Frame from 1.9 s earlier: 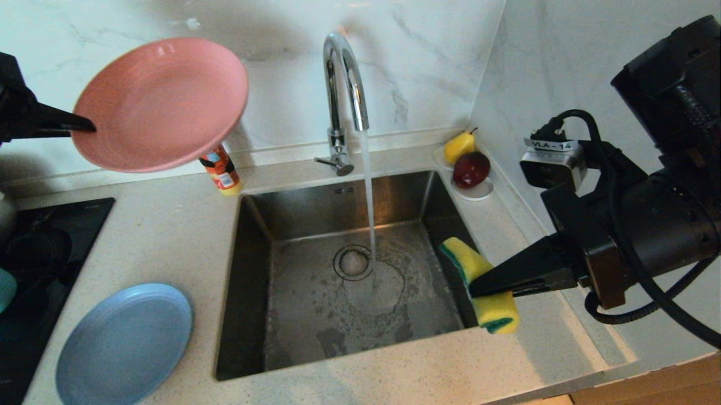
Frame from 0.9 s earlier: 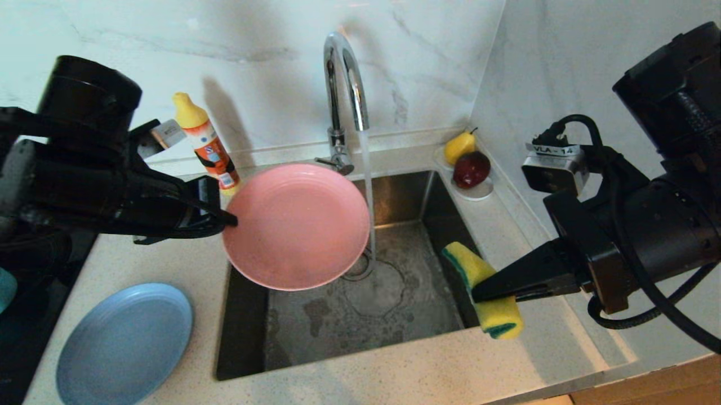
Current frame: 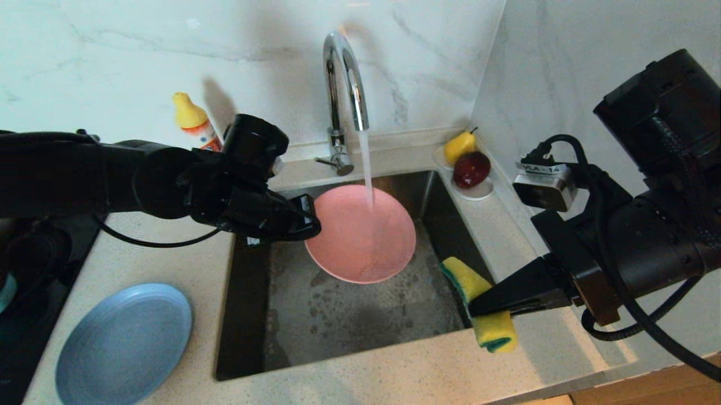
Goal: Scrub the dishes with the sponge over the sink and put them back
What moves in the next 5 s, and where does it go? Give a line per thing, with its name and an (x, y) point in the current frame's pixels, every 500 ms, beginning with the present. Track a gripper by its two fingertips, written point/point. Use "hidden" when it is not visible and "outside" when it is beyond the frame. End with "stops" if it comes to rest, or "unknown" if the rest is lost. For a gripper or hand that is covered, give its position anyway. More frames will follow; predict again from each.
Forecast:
pink plate: (359, 234) (377, 243) (367, 253) (311, 220) (276, 178) (255, 142) (260, 169) (285, 247) (311, 311) (333, 307) (338, 286)
yellow and green sponge: (482, 305) (484, 304) (484, 304) (482, 309) (479, 312) (479, 313) (486, 314) (487, 327) (462, 352) (383, 368) (332, 376)
robot's left gripper: (305, 231)/(306, 231) (326, 239)/(327, 239) (318, 247)/(319, 247) (259, 211)/(260, 211) (217, 167)/(218, 167) (181, 113)/(182, 113) (188, 136)/(189, 136) (211, 230)/(211, 231) (244, 275)/(245, 275) (263, 274)/(264, 274) (277, 249)/(277, 249)
robot's right gripper: (477, 306)/(478, 307) (480, 306)/(481, 307) (479, 306)/(480, 306) (478, 312)/(479, 312) (475, 316)/(476, 316) (473, 318)/(474, 319) (483, 314)/(483, 314) (483, 333)/(484, 334) (458, 357)/(459, 357) (378, 369)/(379, 369) (320, 382)/(322, 383)

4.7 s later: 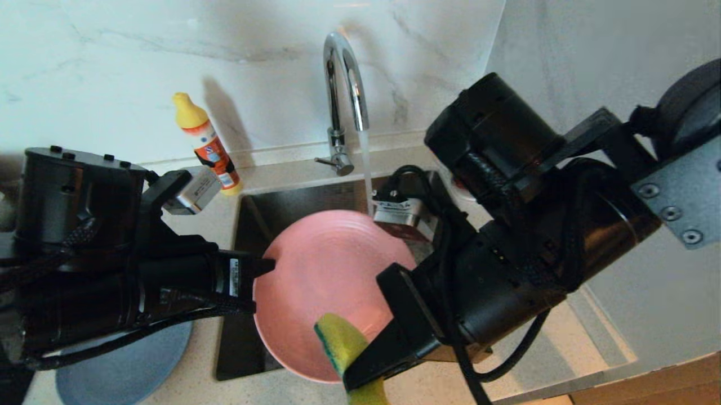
pink plate: (337, 297) (339, 280) (344, 272) (345, 274) (346, 271) (342, 270) (342, 271) (343, 273) stops
yellow and green sponge: (355, 370) (321, 380) (325, 374) (345, 353) (321, 386) (309, 404) (317, 388) (328, 352) (338, 327) (348, 308) (326, 346)
robot's left gripper: (268, 263)/(269, 263) (273, 250)/(274, 250) (274, 242)/(275, 243) (275, 244)/(275, 244) (279, 242)/(279, 243) (275, 241)/(275, 242) (274, 241)/(275, 241) (275, 241)/(276, 241) (276, 246)/(276, 246) stops
robot's right gripper: (351, 375)/(353, 375) (316, 385)/(318, 386) (317, 400)/(319, 400) (343, 363)/(344, 362) (322, 395)/(324, 395) outside (320, 378)/(321, 378) (330, 348)/(332, 348) (340, 327)/(342, 327) (353, 305)/(355, 305) (311, 368)/(313, 368)

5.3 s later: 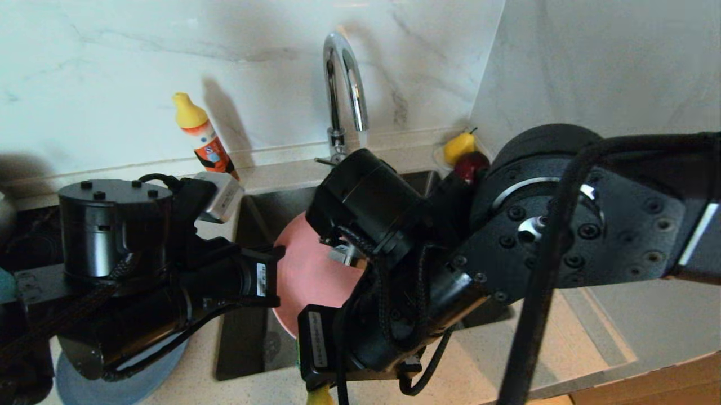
pink plate: (346, 278) (346, 276) (346, 276) (347, 278) (349, 286) (351, 297) (353, 301) (353, 295) (353, 290) stops
yellow and green sponge: (319, 367) (326, 351) (338, 325) (356, 295) (356, 282) (347, 275) (325, 298) (318, 326) (330, 328) (355, 307) (375, 278)
robot's left gripper: (278, 249)/(278, 249) (277, 247)/(278, 248) (278, 247)/(279, 247) (278, 249)/(279, 249) (283, 259)/(284, 260) (286, 268)/(286, 268) (285, 267)/(286, 267) (285, 258)/(286, 259) stops
robot's right gripper: (314, 378)/(315, 378) (322, 362)/(324, 362) (338, 331)/(340, 331) (356, 304)/(357, 305) (369, 273)/(370, 274) (357, 264)/(358, 265) (322, 306)/(323, 306) (318, 332)/(319, 332) (328, 337)/(329, 337) (354, 319)/(356, 319) (374, 288)/(375, 288)

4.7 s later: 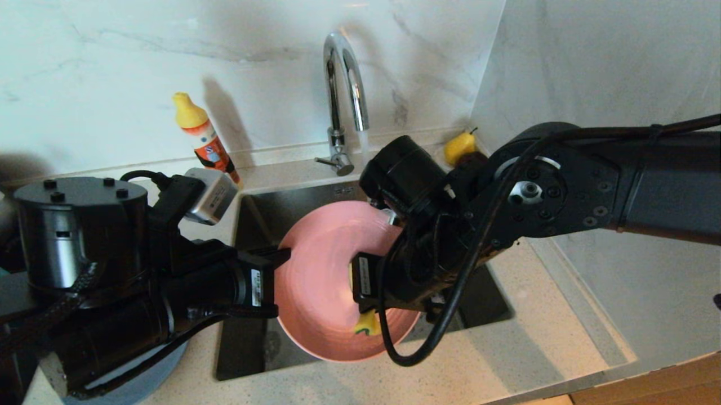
pink plate: (351, 281) (353, 293) (355, 300) (356, 297) (356, 289) (357, 273) (358, 249) (357, 234) (355, 250) (359, 276) (362, 288)
yellow and green sponge: (367, 296) (367, 271) (351, 276) (337, 311) (347, 319) (370, 303) (377, 287) (382, 280) (378, 302) (372, 327) (370, 331)
robot's left gripper: (283, 251)/(284, 251) (285, 260)/(285, 260) (289, 269)/(289, 269) (289, 265)/(289, 265) (288, 260)/(289, 260) (287, 255)/(288, 255) (286, 257)/(287, 257) (287, 260)/(287, 260) (287, 258)/(287, 258) (289, 258)/(290, 258) (291, 264)/(292, 265)
robot's right gripper: (366, 306)/(367, 306) (369, 275)/(371, 275) (341, 277)/(342, 277) (325, 323)/(326, 323) (351, 328)/(353, 328) (376, 306)/(377, 307) (390, 283)/(391, 284) (389, 280)/(390, 280) (376, 315)/(377, 315) (370, 335)/(371, 335) (368, 336)/(369, 336)

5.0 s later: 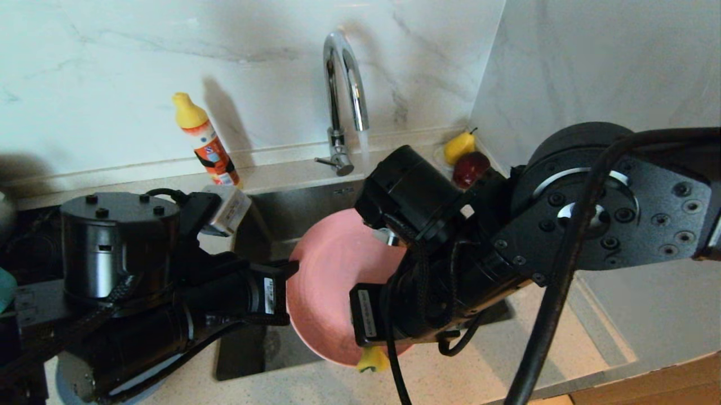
pink plate: (362, 288) (358, 291) (347, 297) (339, 288) (348, 263) (359, 250) (364, 249) (345, 250) (309, 239) (277, 220) (254, 211)
yellow and green sponge: (370, 331) (371, 322) (381, 300) (411, 268) (442, 263) (456, 274) (458, 284) (458, 291) (459, 293) (464, 297) (464, 297)
robot's left gripper: (291, 264)/(292, 265) (289, 268)/(290, 268) (280, 276)/(281, 276) (270, 275)/(271, 275) (290, 253)/(291, 253) (308, 240)/(308, 240) (318, 239)/(318, 239) (304, 243)/(305, 243) (258, 227)/(258, 227) (219, 204)/(220, 204) (194, 188)/(195, 189)
robot's right gripper: (368, 336)/(369, 336) (370, 330)/(371, 330) (380, 306)/(381, 306) (409, 270)/(410, 270) (441, 270)/(442, 271) (454, 280)/(455, 280) (457, 291)/(458, 291) (457, 294)/(458, 294) (457, 298)/(458, 298) (463, 302)/(464, 302) (463, 302)/(464, 302)

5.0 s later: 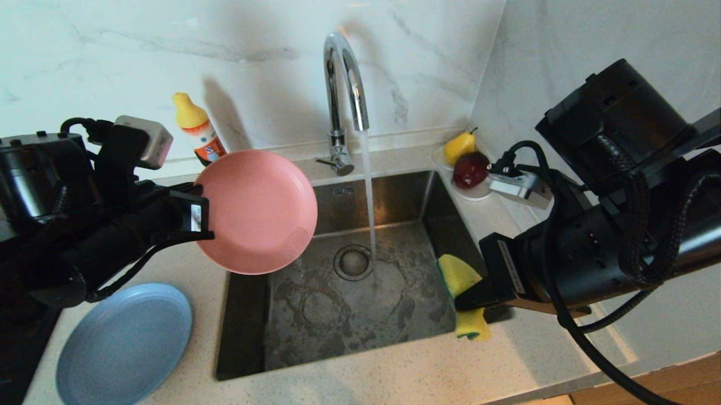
pink plate: (254, 211) (234, 223) (215, 234) (166, 217) (102, 218) (69, 236) (64, 246) (74, 253) stops
robot's left gripper: (194, 188)/(195, 189) (172, 208)/(173, 209) (148, 228)/(148, 228) (94, 223)/(95, 223) (20, 235)/(21, 234) outside outside (14, 281)/(14, 280) (10, 288)/(21, 275) outside/(23, 245) (31, 290)/(32, 290)

